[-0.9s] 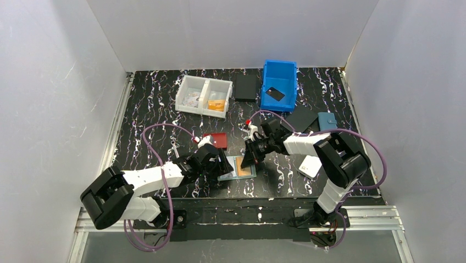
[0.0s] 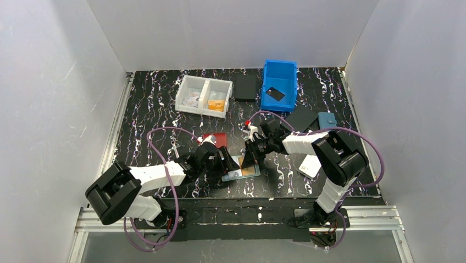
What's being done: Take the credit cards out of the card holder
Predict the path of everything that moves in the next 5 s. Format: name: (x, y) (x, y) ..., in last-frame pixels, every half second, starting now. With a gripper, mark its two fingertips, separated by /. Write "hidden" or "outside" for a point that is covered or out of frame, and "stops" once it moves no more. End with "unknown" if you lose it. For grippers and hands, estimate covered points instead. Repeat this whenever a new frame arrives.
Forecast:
light blue card holder: (240, 168) (243, 167) (246, 164) (249, 162) (250, 162) (250, 162) (250, 162) (252, 161) (256, 158) (261, 154) (263, 152)
robot's left gripper: (228, 172)/(239, 167) (232, 170)/(242, 165) (236, 167)/(245, 161) (243, 163)/(251, 157) (242, 160)/(250, 153) (235, 166)/(246, 157) (238, 166)/(248, 157) (241, 162)/(250, 155) (249, 158)/(258, 152) (254, 155)/(262, 149) (259, 152)/(266, 146)
robot's right gripper: (242, 167)/(242, 167) (242, 167)/(243, 167) (241, 164)/(245, 163) (244, 157)/(251, 155) (249, 154)/(252, 154) (252, 155)/(252, 155) (252, 156)/(253, 156) (250, 157)/(252, 157) (249, 155)/(256, 153) (252, 151)/(261, 149) (254, 148)/(264, 147)

